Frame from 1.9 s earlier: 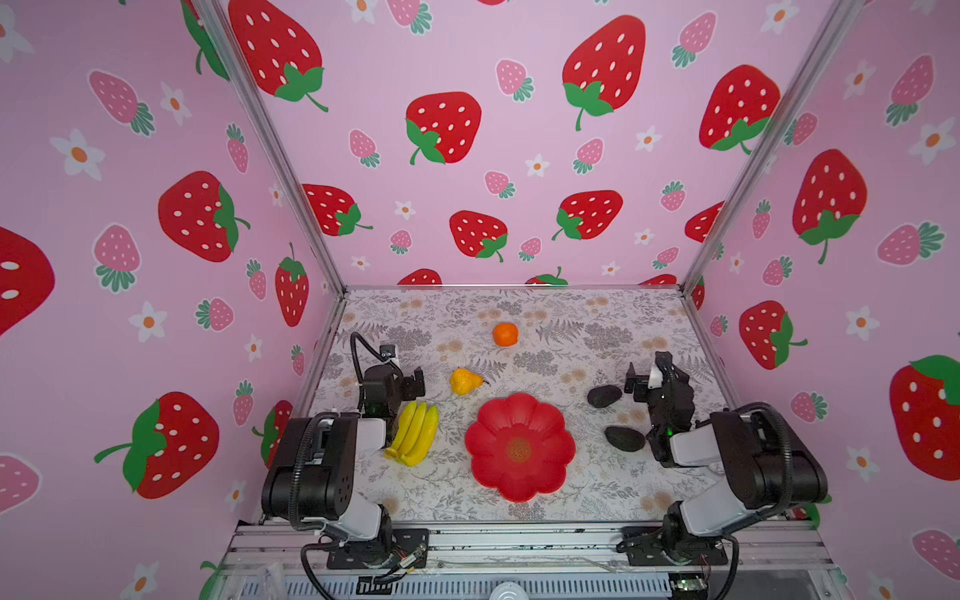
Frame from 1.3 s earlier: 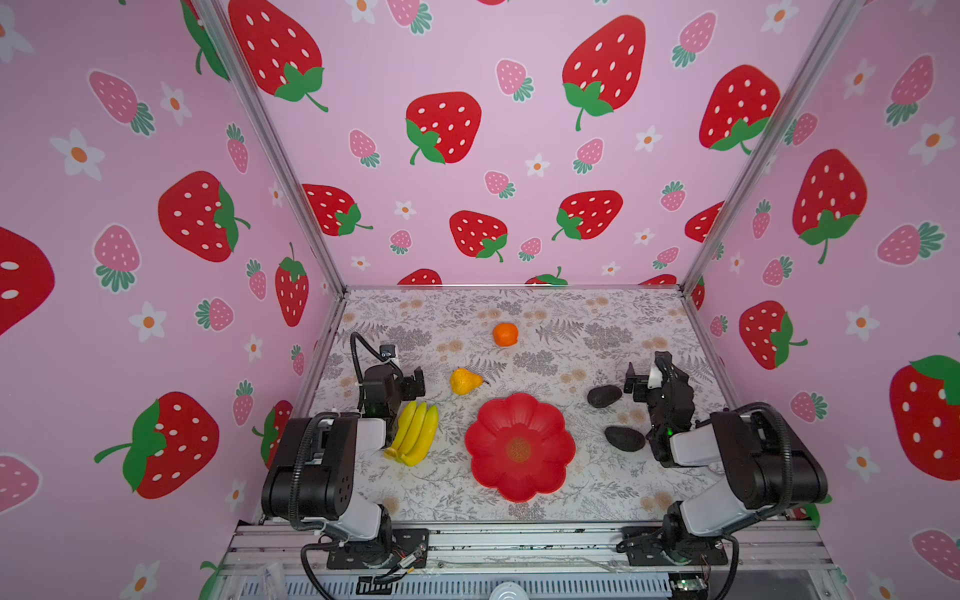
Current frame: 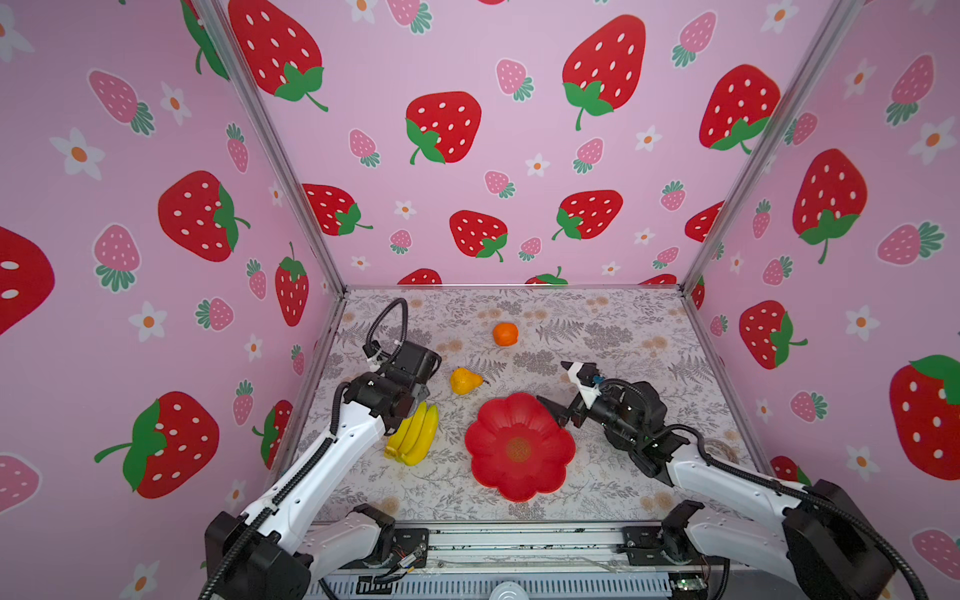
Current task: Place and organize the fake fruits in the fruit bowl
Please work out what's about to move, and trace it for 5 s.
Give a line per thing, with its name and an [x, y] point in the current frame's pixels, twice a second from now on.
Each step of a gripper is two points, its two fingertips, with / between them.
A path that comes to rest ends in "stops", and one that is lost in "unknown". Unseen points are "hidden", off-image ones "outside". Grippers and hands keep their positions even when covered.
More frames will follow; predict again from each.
yellow banana bunch: [413, 432] hidden hidden hidden hidden hidden [507, 429] [516, 441] stops
left gripper: [387, 387]/[426, 393] [399, 444]/[438, 444] [402, 444]/[435, 449] [403, 442]/[433, 446] [404, 439]/[430, 444] [419, 432]/[440, 438] [480, 423]/[487, 439] [499, 429]/[500, 448] [499, 416]/[507, 438] [457, 387]/[484, 394] [449, 383]/[480, 388]
right gripper: [537, 397]/[564, 363] [514, 451]/[526, 405] [513, 451]/[525, 405] [516, 445]/[530, 400] [519, 439]/[534, 396] [532, 426]/[553, 387] [554, 441]/[573, 402] [552, 441]/[573, 402] [551, 441]/[571, 403] [543, 443]/[562, 406] [540, 444]/[558, 406]

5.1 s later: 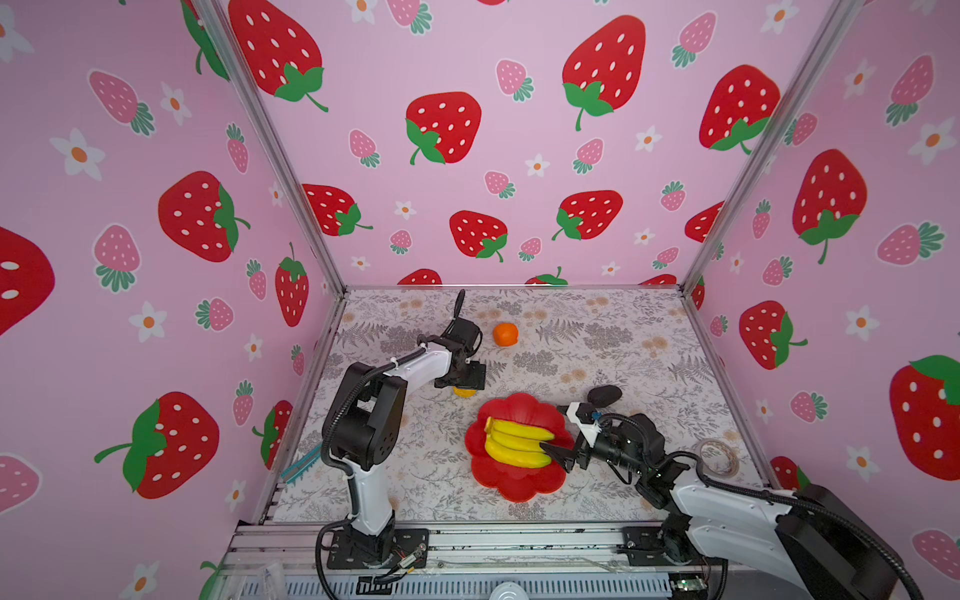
yellow pear: [466, 384] [466, 376] [513, 393] [522, 409] [522, 412] [522, 412] [522, 412] [522, 412] [522, 412] [522, 414] hidden
orange: [506, 333] [506, 333] [506, 333] [506, 333] [506, 333] hidden [504, 336] hidden [510, 342] [545, 408] hidden
left gripper: [450, 384]/[480, 388] [450, 376]/[479, 379] [498, 393]/[525, 402] [508, 409]/[534, 418] [505, 404]/[536, 415] [494, 343]/[530, 348] [489, 337]/[518, 340] [489, 340]/[516, 343] [493, 356]/[519, 360] [530, 409]/[550, 422] [538, 429]/[556, 444]
right gripper: [540, 444]/[558, 406] [540, 444]/[558, 406] [552, 429]/[571, 396] [552, 428]/[573, 394] [553, 428]/[572, 394] [558, 423]/[579, 391] [557, 423]/[576, 393] [555, 424]/[574, 394] [558, 422]/[577, 392] [569, 430]/[589, 400] [573, 433]/[594, 405]

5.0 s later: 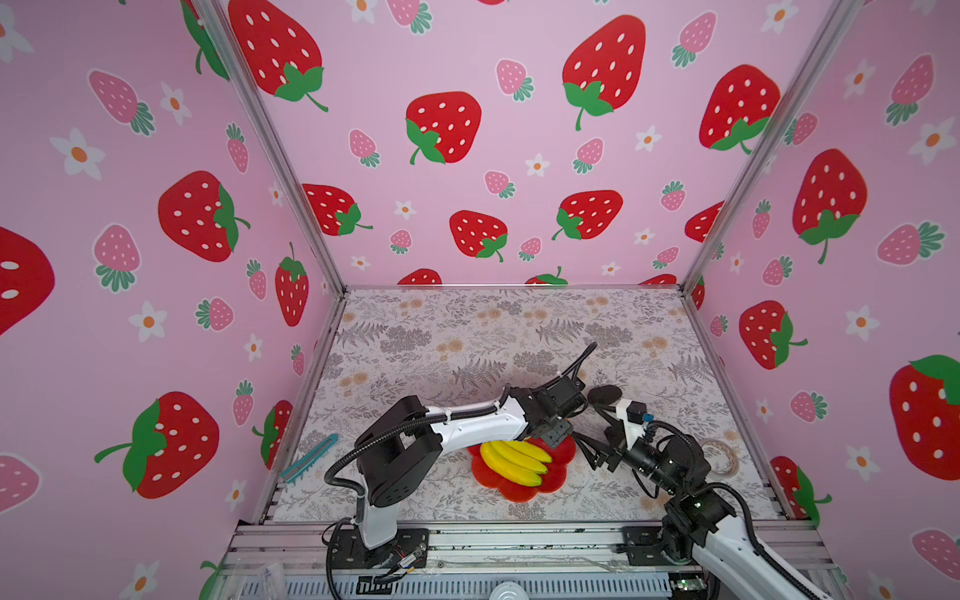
dark avocado: [624, 438] [624, 438] [624, 438] [615, 439] [605, 438] [596, 425] [561, 448] [562, 444] [559, 448] stops
left gripper: [538, 430]/[557, 446] [532, 427]/[554, 446] [527, 434]/[547, 457] [523, 439]/[543, 465] [522, 437]/[542, 463] [517, 441]/[536, 467] [507, 446]/[523, 472] [507, 446]/[523, 472] [507, 446]/[523, 472] [514, 442]/[530, 469] [537, 428]/[555, 455]
right gripper: [573, 433]/[594, 405] [586, 420]/[617, 414] [602, 433]/[621, 418] [597, 444]/[609, 424] [595, 446]/[612, 429] [589, 431]/[608, 420] [557, 457]/[573, 442] [558, 455]/[574, 440] [555, 456]/[572, 440] [560, 446]/[576, 424] [592, 406]/[606, 385]

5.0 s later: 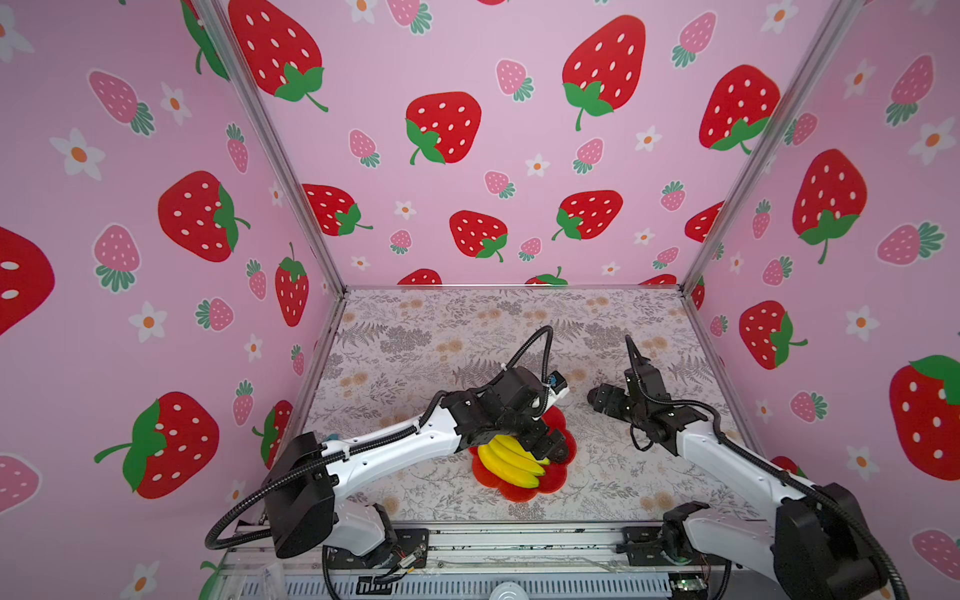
dark avocado: [605, 396] [605, 396] [605, 396] [606, 396] [581, 379] [554, 400] [552, 415] stops
left gripper: [537, 427]/[555, 454] [535, 429]/[554, 456] [530, 427]/[546, 453] [530, 427]/[546, 453] [522, 423]/[537, 451] [501, 427]/[519, 451] [500, 427]/[518, 451] [499, 427]/[518, 451] [453, 386]/[490, 390] [367, 369]/[424, 365] [361, 373]/[410, 370]
right gripper: [593, 406]/[606, 385] [590, 400]/[603, 378] [590, 400]/[606, 381] [594, 403]/[612, 387] [573, 388]/[593, 378] [547, 412]/[567, 397] [547, 427]/[566, 410] [547, 430]/[567, 408] [573, 375]/[609, 370] [621, 367]/[666, 367] [632, 363]/[677, 366]

